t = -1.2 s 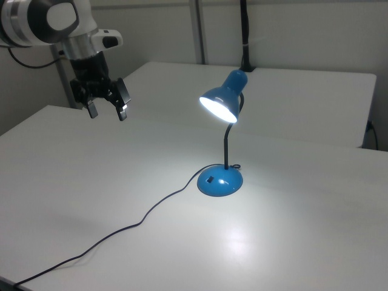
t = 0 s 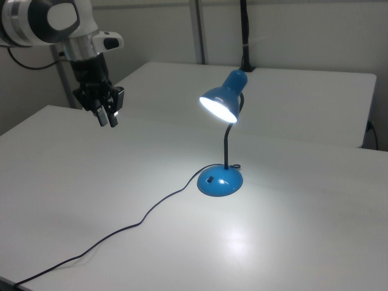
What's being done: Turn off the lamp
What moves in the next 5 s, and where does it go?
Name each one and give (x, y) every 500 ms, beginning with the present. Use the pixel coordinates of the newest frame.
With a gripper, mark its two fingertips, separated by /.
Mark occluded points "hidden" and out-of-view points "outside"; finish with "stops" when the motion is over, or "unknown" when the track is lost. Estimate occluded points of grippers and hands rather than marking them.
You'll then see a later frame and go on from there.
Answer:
gripper: (116, 126)/(106, 125) (111, 126)/(111, 126) (134, 133)/(134, 133) (172, 163)/(172, 163) (194, 180)/(194, 179) (208, 181)/(208, 181) (210, 182)/(210, 181) (210, 183)/(210, 183) (198, 187)/(198, 187) (139, 152)/(138, 152) (116, 131)/(104, 130)

